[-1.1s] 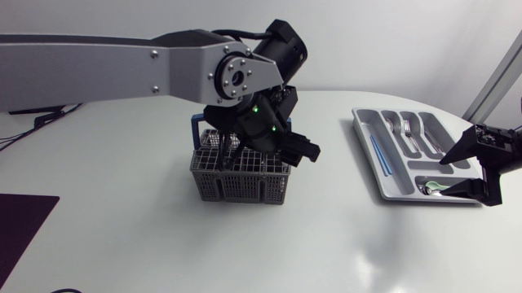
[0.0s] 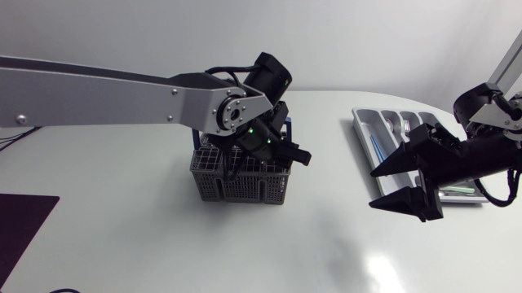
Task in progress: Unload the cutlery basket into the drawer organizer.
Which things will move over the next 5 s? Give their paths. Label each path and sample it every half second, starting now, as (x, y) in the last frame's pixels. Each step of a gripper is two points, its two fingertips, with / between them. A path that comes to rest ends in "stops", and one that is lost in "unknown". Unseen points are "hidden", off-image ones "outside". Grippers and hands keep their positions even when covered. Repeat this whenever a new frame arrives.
white plastic spoon: hidden hidden hidden hidden hidden hidden (285, 134) (296, 171) (299, 188) (301, 192) (318, 183)
robot's left gripper: (276, 162)/(289, 167) (283, 164)/(288, 165) (282, 160)/(283, 160) (282, 149)/(283, 149) (280, 146)/(281, 146) (281, 141)/(281, 142) (286, 128)/(287, 128) (294, 176)/(294, 177) (298, 193)/(298, 194) (298, 194)/(301, 199) (280, 183)/(294, 210)
robot's right gripper: (368, 209)/(370, 177) (361, 212)/(363, 180) (357, 215)/(359, 183) (350, 216)/(352, 184) (329, 204)/(335, 171) (320, 209)/(325, 175) (316, 205)/(322, 169) (302, 212)/(305, 178) (296, 206)/(297, 188) (294, 201)/(294, 199) (305, 189)/(305, 189)

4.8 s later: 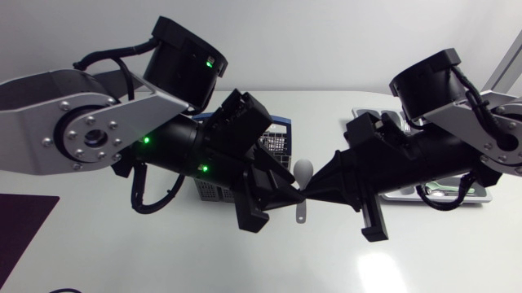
white plastic spoon: (302, 190) (341, 173) (397, 168) (441, 168) (449, 181) (450, 189) stops
robot's left gripper: (293, 189)/(303, 210) (258, 162)/(278, 190) (222, 146)/(248, 169) (199, 136)/(228, 157) (180, 133)/(211, 152) (168, 138)/(199, 156) (150, 139)/(183, 154) (130, 140)/(166, 151) (105, 144)/(143, 153) (85, 144)/(127, 152) (73, 155)/(118, 161)
robot's right gripper: (298, 196)/(298, 196) (334, 177)/(334, 177) (392, 171)/(392, 171) (440, 168)/(440, 168) (454, 180)/(454, 180) (451, 196)/(458, 170) (415, 168)/(437, 137) (394, 148)/(428, 125) (396, 143)/(438, 125) (415, 153)/(463, 139) (424, 169)/(476, 158)

